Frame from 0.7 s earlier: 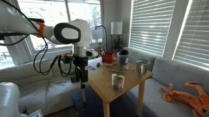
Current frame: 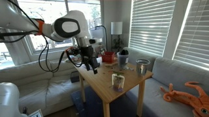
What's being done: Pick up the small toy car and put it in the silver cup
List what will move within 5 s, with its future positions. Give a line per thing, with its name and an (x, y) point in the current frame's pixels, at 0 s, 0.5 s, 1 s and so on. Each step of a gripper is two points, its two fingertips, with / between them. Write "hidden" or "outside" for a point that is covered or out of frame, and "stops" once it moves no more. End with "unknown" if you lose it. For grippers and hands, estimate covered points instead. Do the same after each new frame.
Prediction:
small dark toy car: (98, 65) (98, 65) (98, 65) (98, 65) (98, 65) (98, 65) (98, 65) (99, 64) (99, 61) (101, 53) (100, 50)
gripper: (96, 74)/(89, 71) (101, 54)/(92, 54) (101, 54)/(92, 54) (98, 55)/(90, 55) (97, 58)/(90, 59) (99, 59)/(91, 58) (100, 63)/(92, 62) (101, 65)/(96, 64) (101, 62)/(98, 62) (102, 53)/(100, 53) (102, 52)/(100, 52)

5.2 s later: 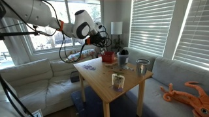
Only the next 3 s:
small dark toy car: (100, 45) (108, 42) (126, 46) (139, 51) (142, 56) (143, 58) hidden
gripper: (104, 46)/(102, 46) (106, 42)/(104, 42) (125, 41)/(123, 41) (138, 53)/(135, 53) (141, 58)/(138, 57) (143, 59)/(141, 58) (142, 58)/(137, 55)

